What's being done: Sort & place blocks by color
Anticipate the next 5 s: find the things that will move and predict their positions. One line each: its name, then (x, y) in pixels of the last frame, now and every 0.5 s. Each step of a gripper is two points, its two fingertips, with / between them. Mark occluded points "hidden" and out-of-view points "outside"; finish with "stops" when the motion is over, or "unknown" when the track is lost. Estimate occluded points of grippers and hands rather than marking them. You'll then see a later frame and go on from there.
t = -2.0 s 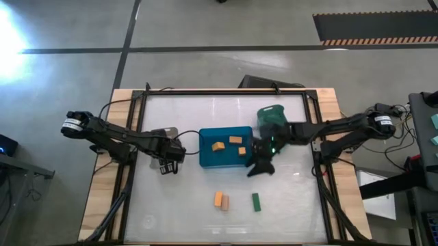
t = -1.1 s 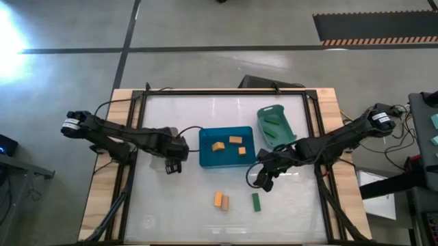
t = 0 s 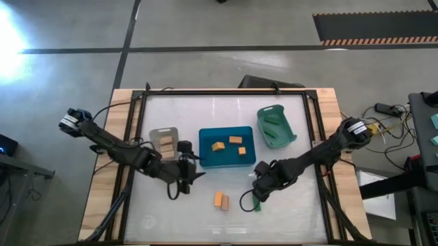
green rectangular block: (256, 202) hidden hidden hidden hidden hidden (275, 126) (275, 127) (274, 127) hidden (274, 127)
tan wooden cylinder: (225, 203) (225, 203) (227, 203) (231, 203) (235, 204) (238, 204) (242, 204) (240, 204) (238, 204) (240, 204) (242, 204)
robot's left gripper: (206, 159)/(205, 171) (196, 148)/(197, 161) (192, 145)/(193, 158) stops
robot's right gripper: (261, 190)/(270, 179) (253, 204)/(262, 193) (254, 206)/(262, 197) (259, 203)/(261, 200) (269, 167)/(272, 164) (271, 123)/(274, 121) (273, 126)/(276, 124) (271, 126)/(274, 123) (268, 125)/(272, 122) (256, 141)/(259, 137) (248, 181)/(247, 175)

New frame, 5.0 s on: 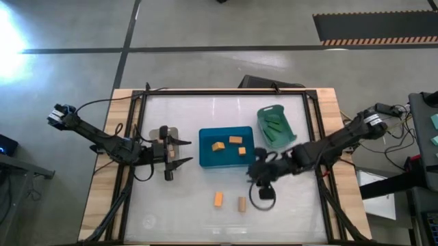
tan wooden cylinder: (242, 204) (240, 204) (238, 204) (240, 204) (240, 205) (241, 206) (241, 206) (241, 202) (242, 195) (241, 186) (240, 175)
robot's right gripper: (248, 181)/(247, 175) (246, 197)/(243, 188) (246, 198)/(239, 190) (245, 205)/(237, 197) (244, 208)/(238, 201) (243, 206)/(239, 203) (244, 205)/(241, 201) (246, 202)/(243, 198) (247, 196)/(244, 191) (245, 188)/(243, 183) (242, 172)/(241, 166)

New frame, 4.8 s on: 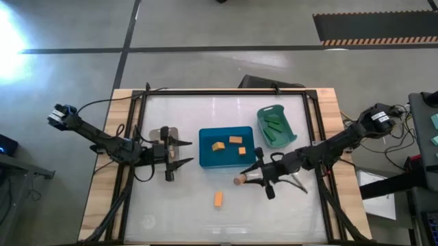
tan wooden cylinder: (240, 179) (239, 168) (236, 163) (236, 163) (235, 161) (235, 160) (235, 160) (235, 160) (233, 160) stops
robot's left gripper: (192, 144)/(194, 157) (192, 144)/(194, 157) (192, 144)/(194, 157) (192, 144)/(194, 157) (193, 144)/(194, 157) (206, 151)/(208, 165) (207, 152)/(209, 165) (210, 159)/(210, 173) (220, 155)/(221, 169) (234, 157)/(237, 171) (236, 160)/(238, 167)
robot's right gripper: (242, 181)/(240, 175) (240, 167)/(239, 161) (235, 168)/(234, 162) (235, 168)/(234, 162) (234, 166)/(234, 160) (234, 164)/(233, 158) (234, 165)/(233, 158) (234, 165)/(233, 158) (232, 165)/(232, 158) stops

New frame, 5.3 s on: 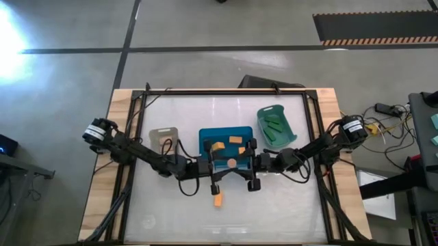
tan wooden cylinder: (231, 163) (215, 149) hidden hidden hidden hidden hidden (165, 137) stops
robot's left gripper: (236, 160)/(237, 167) (219, 144)/(222, 150) (170, 138)/(174, 141) (165, 141)/(166, 146) (169, 142)/(170, 148) (170, 140)/(172, 148) (185, 148)/(188, 156) (199, 156)/(204, 164) (200, 151)/(205, 159) stops
robot's right gripper: (230, 168)/(230, 157) (232, 156)/(236, 142) (241, 151)/(243, 139) (241, 152)/(243, 140) (241, 152)/(243, 140) (241, 152)/(243, 140) (241, 160)/(242, 148) (242, 171)/(241, 159) (235, 194)/(229, 185) (224, 204)/(217, 197) (221, 204)/(214, 197)

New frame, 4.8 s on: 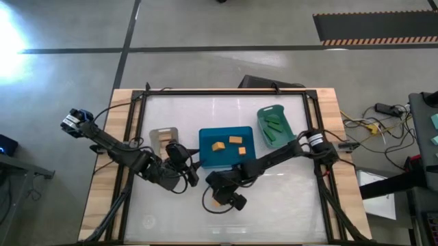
orange rectangular block: (218, 199) (218, 200) (222, 195) (226, 172) (225, 144) (225, 137) stops
robot's left gripper: (200, 151)/(205, 159) (200, 151)/(205, 159) (200, 150)/(205, 158) (199, 148)/(205, 156) (198, 146)/(204, 154) (197, 143)/(203, 150) (197, 143)/(203, 150) (203, 164)/(205, 174) (205, 151)/(205, 157) (191, 142)/(191, 142) (181, 143)/(181, 144)
robot's right gripper: (220, 204)/(213, 197) (221, 204)/(214, 197) (222, 202)/(219, 198) (228, 177)/(226, 172) (227, 143)/(227, 138) (224, 141)/(224, 136) (219, 142)/(220, 134) (231, 162)/(229, 154) (246, 148)/(244, 139) (255, 143)/(254, 135) (265, 144)/(265, 141)

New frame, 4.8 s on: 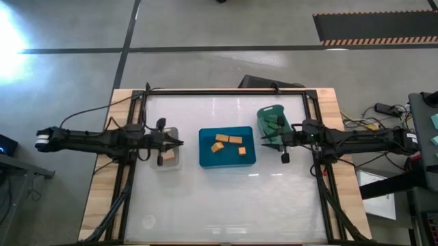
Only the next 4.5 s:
robot's left gripper: (183, 143)/(183, 143) (179, 145)/(179, 145) (178, 145)/(178, 145) (179, 146)/(179, 146) (180, 147)/(180, 148) (181, 149)/(181, 149) stops
robot's right gripper: (261, 144)/(261, 139) (270, 144)/(270, 143) (276, 143)/(276, 143) (280, 146)/(280, 146) stops

